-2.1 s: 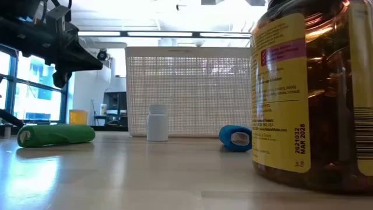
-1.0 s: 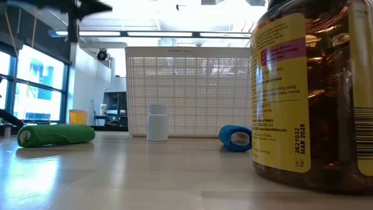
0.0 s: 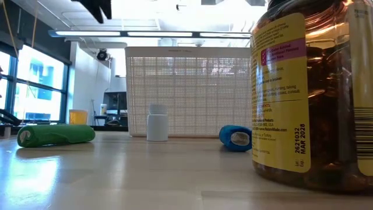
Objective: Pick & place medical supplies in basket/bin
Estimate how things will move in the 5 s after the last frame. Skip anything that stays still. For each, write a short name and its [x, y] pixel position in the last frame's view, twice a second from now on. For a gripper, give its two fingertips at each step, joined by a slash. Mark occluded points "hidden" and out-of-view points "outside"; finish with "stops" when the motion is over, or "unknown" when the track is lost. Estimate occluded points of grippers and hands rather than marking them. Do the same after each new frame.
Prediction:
robot's left gripper: [103, 25]/[111, 21] [85, 61]/[88, 59] [76, 90]/[79, 90] [79, 102]/[84, 102] [77, 109]/[81, 109] [81, 110]/[86, 111] [78, 110]/[83, 110] [79, 110]/[84, 110] [76, 113]/[80, 113] stops

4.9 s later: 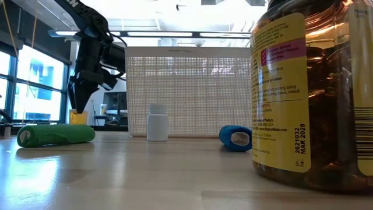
small orange pill bottle: [78, 120] [78, 120] [79, 117] [86, 107] [103, 73] [115, 50] hidden hidden hidden hidden hidden
robot's left gripper: [76, 113]/[80, 113] [76, 113]/[80, 113] [76, 112]/[80, 112] [86, 99]/[89, 99] [94, 70]/[97, 69] [128, 28]/[133, 24] [153, 42]/[157, 37] [166, 67]/[169, 65] [167, 92]/[170, 92] [162, 108]/[164, 110] [163, 110]/[164, 113]

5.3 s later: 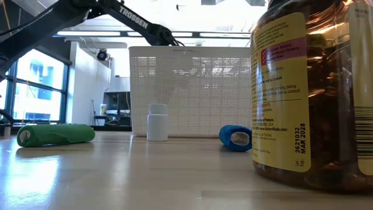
robot's left gripper: [165, 111]/[164, 114] [164, 111]/[163, 114] [165, 112]/[163, 115] [163, 111]/[162, 115] [161, 102]/[160, 106] [165, 85]/[168, 88] [171, 57]/[176, 57] [164, 8]/outside outside outside outside

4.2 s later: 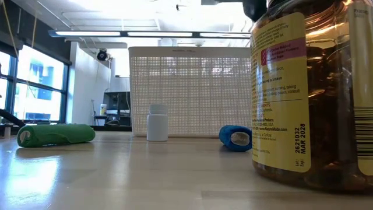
large amber supplement bottle with yellow label: [319, 92] [320, 92] [320, 92] [320, 92] [322, 92] [322, 92] [312, 82] [259, 36] [189, 12] [190, 48] [192, 75]
robot's right gripper: outside outside outside outside/[258, 10] outside/[274, 28] outside/[274, 31] outside/[281, 26] outside outside [193, 15]/[200, 23] [186, 64]/[194, 67]

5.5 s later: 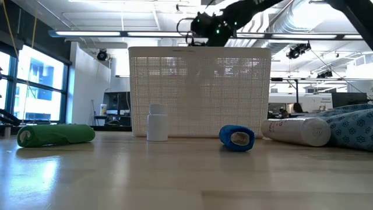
large amber supplement bottle with yellow label: [194, 96] [190, 101] [186, 106] [183, 109] [181, 111] [180, 113] stops
robot's right gripper: [187, 81]/[195, 83] [182, 91]/[191, 93] [179, 92]/[188, 94] [177, 92]/[187, 95] [176, 93]/[185, 95] [174, 93]/[184, 94] [175, 94]/[185, 95] [173, 91]/[183, 93] [171, 89]/[182, 91] [178, 77]/[187, 80] [191, 43]/[200, 47]

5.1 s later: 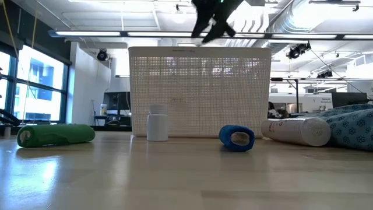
robot's left gripper: outside outside outside outside outside [150, 24]/[162, 11] [145, 57]/[165, 51] [149, 54]/[169, 47] [160, 51]/[182, 41] [160, 51]/[182, 40] [159, 50]/[180, 37]
robot's right gripper: [193, 36]/[202, 41] outside/[209, 13] outside/[220, 1] outside outside outside outside outside outside outside outside

